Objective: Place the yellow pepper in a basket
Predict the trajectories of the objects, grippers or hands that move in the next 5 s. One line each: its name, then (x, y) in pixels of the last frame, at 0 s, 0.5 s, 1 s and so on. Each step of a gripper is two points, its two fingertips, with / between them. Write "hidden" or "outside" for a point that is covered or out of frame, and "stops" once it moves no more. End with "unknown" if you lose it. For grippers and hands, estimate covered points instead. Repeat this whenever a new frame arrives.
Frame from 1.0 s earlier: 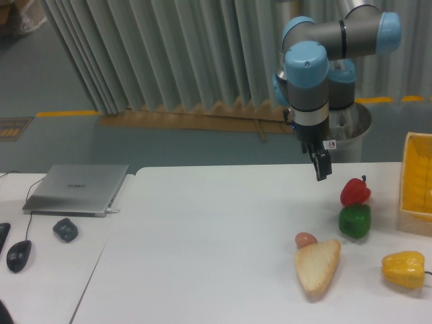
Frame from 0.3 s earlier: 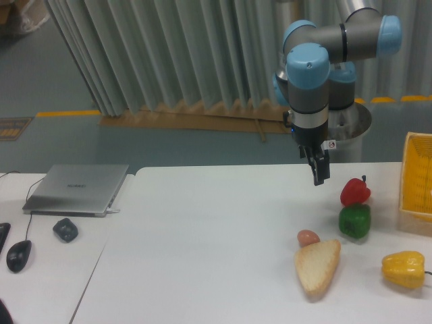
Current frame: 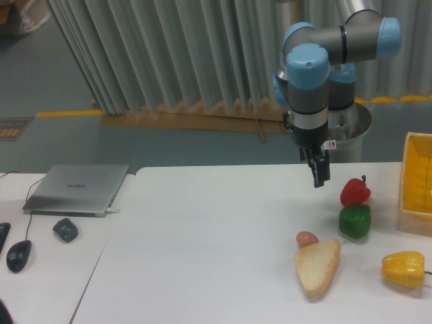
gripper: (319, 185)/(305, 160) (318, 184)/(305, 160) (318, 190)/(295, 171) (348, 204)/(328, 181) (384, 217)/(373, 187) (393, 240)/(381, 210) (409, 259)/(394, 228) (412, 274)/(397, 242) (412, 276)/(399, 244) (412, 279)/(399, 246) (410, 274)/(401, 254)

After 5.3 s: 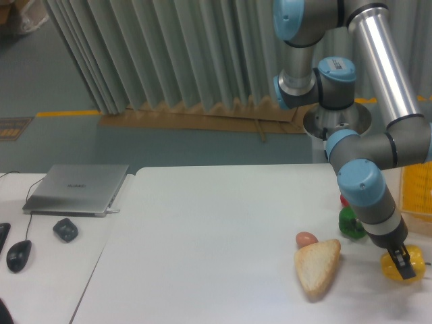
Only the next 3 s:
yellow pepper: (403, 263) (405, 240) (407, 224) hidden hidden hidden hidden
gripper: (410, 272)/(401, 252) (404, 245)/(395, 226) (426, 222)/(418, 202) outside outside outside outside

